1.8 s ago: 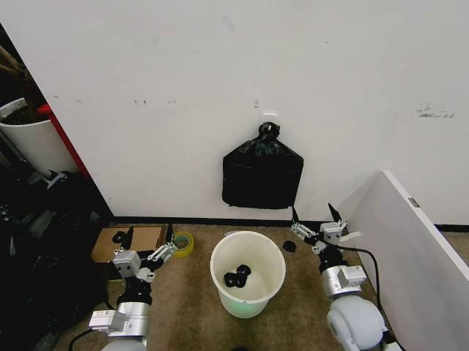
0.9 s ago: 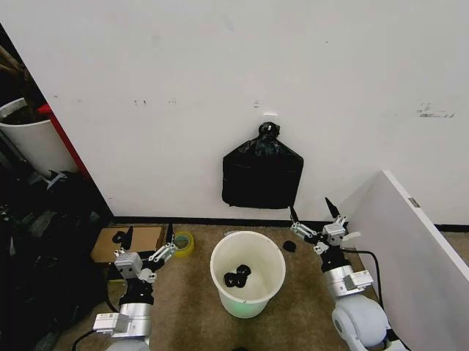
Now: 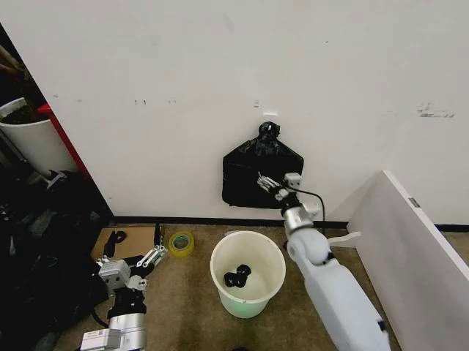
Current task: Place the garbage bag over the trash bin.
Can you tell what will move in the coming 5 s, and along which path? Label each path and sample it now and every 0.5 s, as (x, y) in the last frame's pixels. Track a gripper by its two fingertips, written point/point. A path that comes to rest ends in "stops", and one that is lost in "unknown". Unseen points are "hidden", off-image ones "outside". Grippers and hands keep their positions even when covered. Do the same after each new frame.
robot's left gripper: (117, 231)/(154, 223) (116, 238)/(152, 229) (115, 242)/(151, 232) (115, 244)/(150, 235) (114, 246)/(149, 236) (113, 247)/(148, 237) (112, 248)/(148, 238) (109, 250)/(145, 239) stops
robot's right gripper: (286, 163)/(261, 164) (280, 152)/(256, 153) (272, 151)/(257, 151) (278, 158)/(260, 158) (267, 153)/(251, 151) (273, 157)/(262, 157) (275, 152)/(251, 157) (269, 145)/(254, 149) (272, 148)/(264, 150) (275, 146)/(262, 149) (272, 148)/(272, 148)

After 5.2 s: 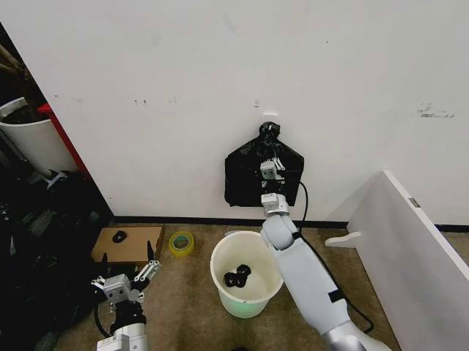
black garbage bag: (265, 170) (263, 170) (262, 170) (265, 175) (266, 179) (263, 184) (259, 185) (259, 186) (270, 186) (279, 186) (282, 188)
robot's left gripper: (109, 252)/(145, 241) (108, 250)/(145, 238) (108, 246)/(145, 235) (108, 243)/(145, 232) (107, 238)/(143, 227) (108, 236)/(144, 226) (106, 236)/(142, 226) (109, 238)/(145, 228) stops
robot's right gripper: (271, 148)/(270, 148) (270, 184)/(270, 184) (270, 204)/(270, 204) (272, 223)/(272, 223) (271, 239)/(271, 239) (272, 255)/(271, 255) (270, 242)/(269, 243) (238, 258)/(228, 274) (263, 232)/(241, 252) (291, 233)/(263, 243) (300, 237)/(268, 238)

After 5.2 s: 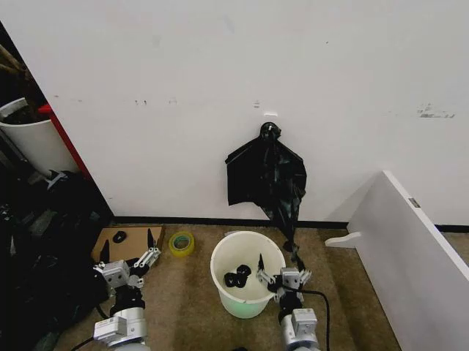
black garbage bag: (281, 189) (279, 188) (277, 187) (276, 186) (277, 187) (279, 188) (278, 188) (275, 187) (273, 186) (268, 184) (262, 181)
robot's left gripper: (111, 239)/(147, 229) (115, 240)/(150, 230) (110, 241)/(145, 231) (111, 243)/(146, 232) (109, 243)/(145, 232) (116, 236)/(152, 229) (165, 184)/(193, 198) (227, 171)/(245, 192) (248, 176)/(263, 196) (252, 181)/(258, 187) (244, 161)/(244, 161)
robot's right gripper: (293, 256)/(263, 256) (301, 242)/(270, 243) (297, 206)/(271, 212) (307, 196)/(284, 203) (301, 197)/(293, 200) (293, 195)/(293, 195) (274, 189)/(273, 189) (272, 188)/(272, 188) (270, 187)/(270, 187) (268, 188)/(268, 188) (270, 194)/(270, 194)

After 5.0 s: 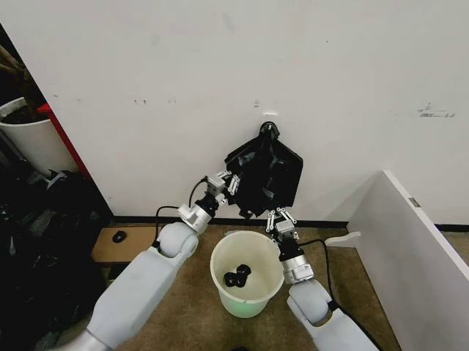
black garbage bag: (262, 181) (267, 187) (284, 199) (284, 243) (283, 248) (282, 238) (278, 234) (279, 230) (289, 228) (295, 235) (292, 237)
robot's left gripper: (244, 161)/(244, 161) (217, 161)/(217, 161) (193, 188)/(193, 188) (206, 222)/(213, 222) (201, 277)/(219, 273) (202, 263)/(214, 254) (216, 261)/(226, 256) (223, 264)/(233, 263) (232, 265)/(236, 267) (233, 264)/(234, 264) (229, 265)/(229, 265)
robot's right gripper: (270, 194)/(270, 194) (284, 202)/(284, 202) (288, 227)/(288, 227) (277, 225)/(277, 225) (276, 217)/(276, 217) (276, 213)/(276, 213) (273, 213)/(273, 213) (271, 216)/(270, 216) (269, 219)/(268, 219) (266, 216)/(266, 216) (272, 205)/(271, 205)

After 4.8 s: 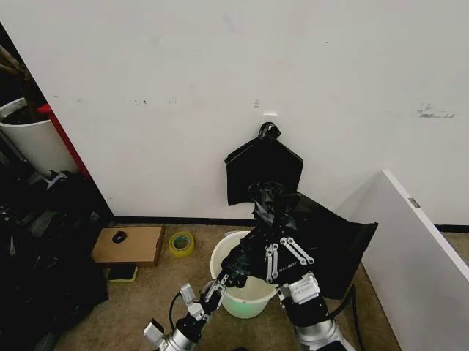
black garbage bag: (298, 239) (283, 234) (268, 229) (264, 225) (272, 224) (267, 225) (242, 225) (245, 233) (247, 240) (249, 249) (248, 261)
robot's left gripper: (232, 263)/(232, 263) (231, 267)/(236, 273) (217, 261)/(233, 287) (230, 265)/(238, 296) (233, 259)/(240, 277) (235, 251)/(237, 254) (204, 222)/(204, 222) (216, 235)/(216, 235) (216, 235)/(217, 235) (227, 245)/(227, 245) (219, 259)/(219, 259)
robot's right gripper: (266, 214)/(266, 214) (273, 199)/(273, 199) (276, 197)/(276, 197) (277, 196)/(277, 196) (276, 196)/(276, 196) (271, 202)/(271, 202) (278, 206)/(278, 206) (279, 218)/(278, 218) (284, 224)/(284, 224) (287, 230)/(286, 230) (287, 271)/(287, 271)

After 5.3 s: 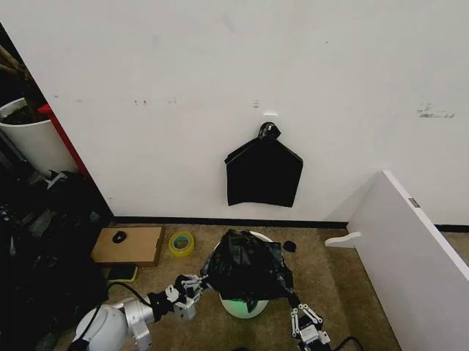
black garbage bag: (247, 268) (246, 277) (245, 282) stops
robot's left gripper: (217, 276)/(217, 276) (215, 293)/(215, 294) (211, 293)/(211, 293) (211, 293)/(211, 293) (207, 287)/(208, 295) (206, 290)/(207, 317) (216, 292)/(218, 328) (220, 290)/(226, 326) (185, 245)/(208, 274) (124, 242)/(159, 246) (120, 246)/(155, 249)
robot's right gripper: (288, 288)/(288, 288) (293, 299)/(293, 299) (287, 299)/(287, 299) (286, 295)/(284, 297) (288, 304)/(275, 318) (291, 303)/(270, 325) (300, 308)/(276, 327) (311, 305)/(285, 321) (305, 237)/(277, 254) (283, 227)/(265, 240) (278, 228)/(263, 239)

